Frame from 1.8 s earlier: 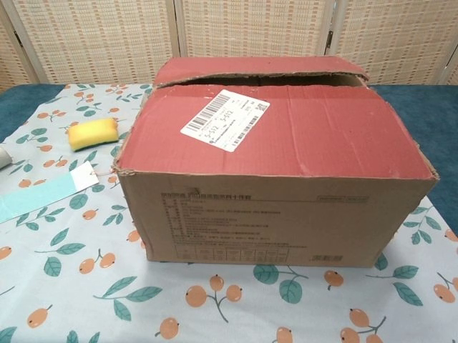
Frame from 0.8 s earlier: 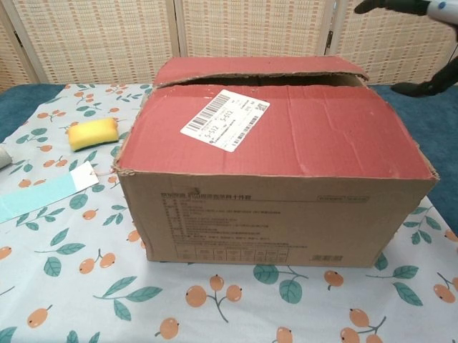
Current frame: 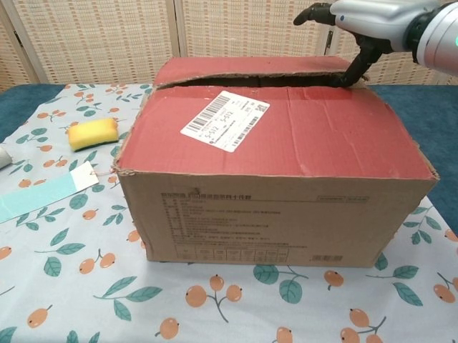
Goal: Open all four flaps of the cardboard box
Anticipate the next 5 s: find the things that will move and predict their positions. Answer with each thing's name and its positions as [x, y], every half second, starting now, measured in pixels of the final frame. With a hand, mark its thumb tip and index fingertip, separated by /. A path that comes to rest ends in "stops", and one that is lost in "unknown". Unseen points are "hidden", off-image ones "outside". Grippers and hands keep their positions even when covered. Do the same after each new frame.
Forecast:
cardboard box with red flaps: [273, 161] [272, 147] [272, 140] [272, 146] [273, 161] stops
right robot hand: [328, 82]/[294, 23] [320, 34]/[301, 0] [326, 0]/[308, 0] outside outside [355, 12]/[330, 1] [374, 25]/[340, 4] [367, 36]/[333, 18] [350, 59]/[316, 38] [351, 70]/[315, 43] [371, 61]/[321, 27]

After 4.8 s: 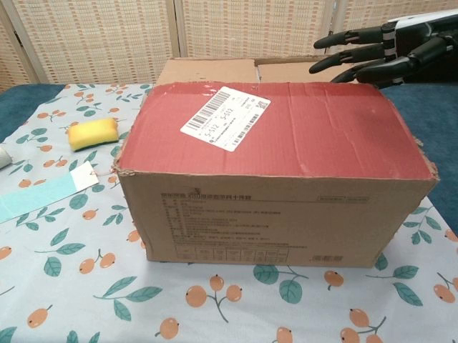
cardboard box with red flaps: [273, 161] [271, 154] [274, 133] [263, 208] [268, 204] stops
right robot hand: [356, 76]/[314, 46] [394, 39]/[332, 0] outside outside [383, 50]/[343, 35] [292, 90]/[293, 75] [242, 96]/[271, 73] [219, 117]/[252, 92] [215, 134]/[245, 114] [234, 129]/[260, 113] [246, 126]/[266, 109]

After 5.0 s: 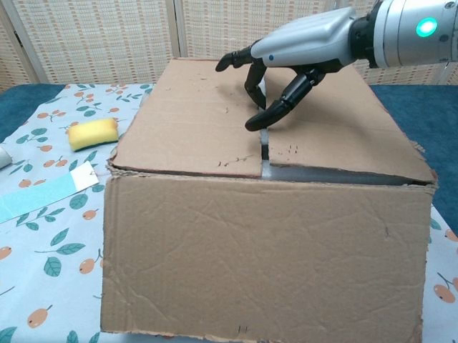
cardboard box with red flaps: [268, 204] [270, 199] [273, 192] [279, 189] [272, 203] stops
right robot hand: [246, 126]/[266, 109] [283, 79]/[298, 64] [340, 26]/[354, 16] outside outside outside outside outside outside outside outside
left robot hand: outside outside outside outside outside [10, 0]/[29, 11] [63, 0]/[103, 39] [170, 19]/[195, 69] [241, 48]/[255, 97] [263, 61]/[274, 108] [266, 76]/[269, 123]

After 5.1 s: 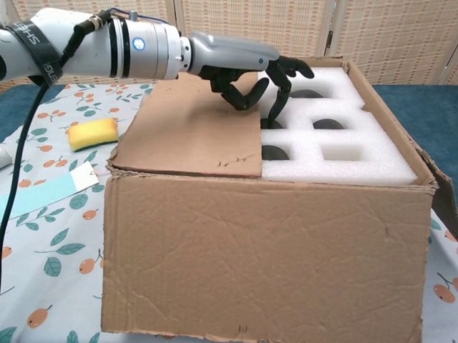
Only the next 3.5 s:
cardboard box with red flaps: [272, 203] [270, 203] [263, 199] [263, 195] [262, 191] [257, 187] [244, 184] [257, 197]
left robot hand: [266, 79]/[268, 126] [253, 79]/[256, 112] [240, 54]/[245, 86] [227, 22]/[234, 54] [211, 0]/[216, 35] outside outside outside

